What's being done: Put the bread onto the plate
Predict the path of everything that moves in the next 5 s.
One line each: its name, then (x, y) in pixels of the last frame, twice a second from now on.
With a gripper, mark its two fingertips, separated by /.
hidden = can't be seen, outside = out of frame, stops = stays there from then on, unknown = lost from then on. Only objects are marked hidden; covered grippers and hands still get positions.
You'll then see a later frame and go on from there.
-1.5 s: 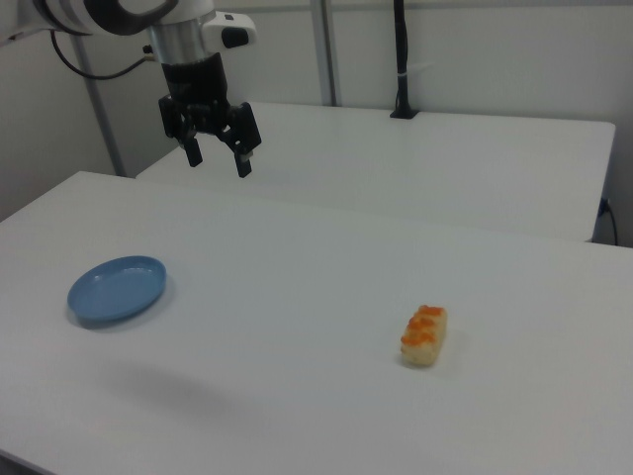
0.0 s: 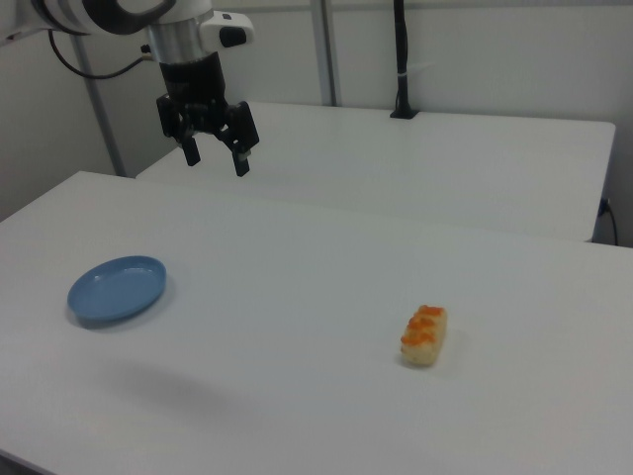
bread with orange topping: (424, 335) (424, 335) (424, 335) (424, 335) (424, 335) (424, 335) (424, 335) (424, 335) (423, 333) (423, 331) (374, 302)
gripper: (242, 173)/(197, 165) (242, 173)/(197, 165) (243, 175)/(198, 166) (245, 173)/(195, 169) (248, 177)/(197, 174) (284, 192)/(230, 189) (368, 229)/(314, 227) (426, 291)/(376, 290) (446, 322)/(399, 320) (438, 339)/(415, 337) (393, 294)/(386, 293)

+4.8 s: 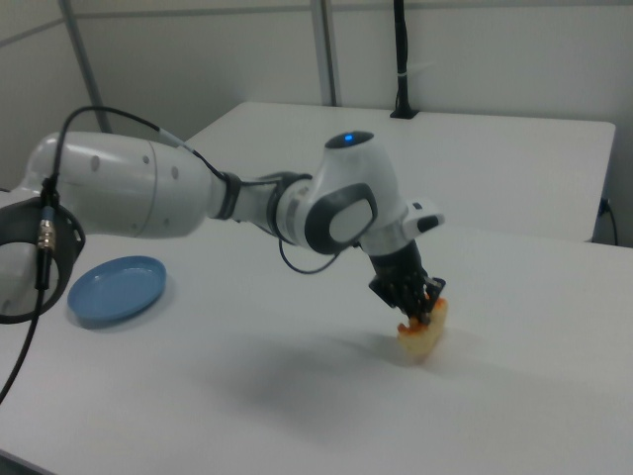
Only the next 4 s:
bread with orange topping: (422, 330) (293, 254) (210, 235) (158, 253) (119, 270) (122, 281) stops
gripper: (425, 327)/(418, 326) (303, 238)/(297, 237) (182, 227)/(178, 225) (124, 238)/(120, 237) (119, 270)/(115, 269) (129, 278)/(114, 272) (137, 266)/(111, 255) (173, 207)/(147, 197) (243, 194)/(209, 186)

